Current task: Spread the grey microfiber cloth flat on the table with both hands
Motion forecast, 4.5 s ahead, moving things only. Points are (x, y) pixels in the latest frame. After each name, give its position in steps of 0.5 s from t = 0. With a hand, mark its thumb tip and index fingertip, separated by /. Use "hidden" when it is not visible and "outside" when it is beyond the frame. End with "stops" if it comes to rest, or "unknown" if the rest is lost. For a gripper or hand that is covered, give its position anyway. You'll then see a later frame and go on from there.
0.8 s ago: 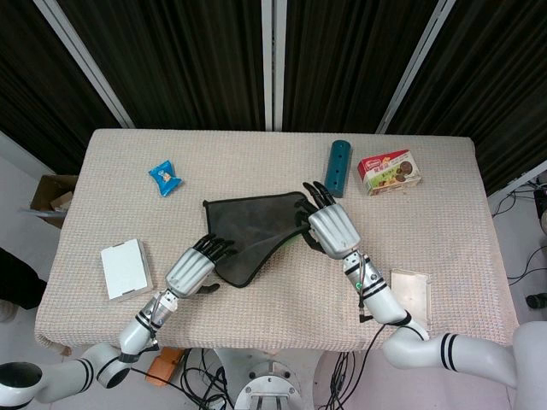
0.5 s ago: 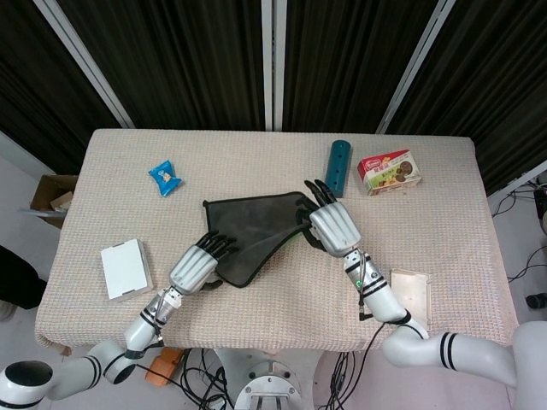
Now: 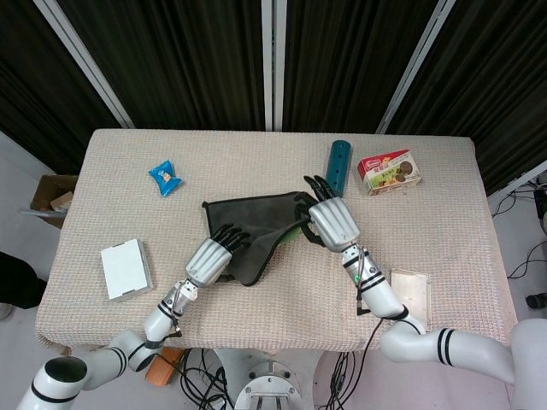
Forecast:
grey microfiber cloth: (254, 230) (254, 228) (254, 227) (255, 222) (257, 201) (254, 192) (254, 227) (253, 239) (254, 245) (254, 245)
left robot hand: (236, 276)/(249, 243) (244, 279)/(247, 254) (243, 275)/(248, 256) (236, 261)/(242, 248) (209, 214)/(213, 201) (199, 202)/(201, 193) (200, 268)/(203, 260) (198, 288)/(202, 279) (197, 291)/(206, 277) (147, 255)/(153, 227)
right robot hand: (303, 225)/(297, 216) (298, 224)/(293, 214) (296, 222)/(291, 212) (295, 212)/(290, 203) (300, 179)/(295, 171) (311, 189)/(306, 180) (310, 244)/(303, 238) (306, 268)/(300, 261) (321, 296)/(291, 265) (358, 249)/(345, 210)

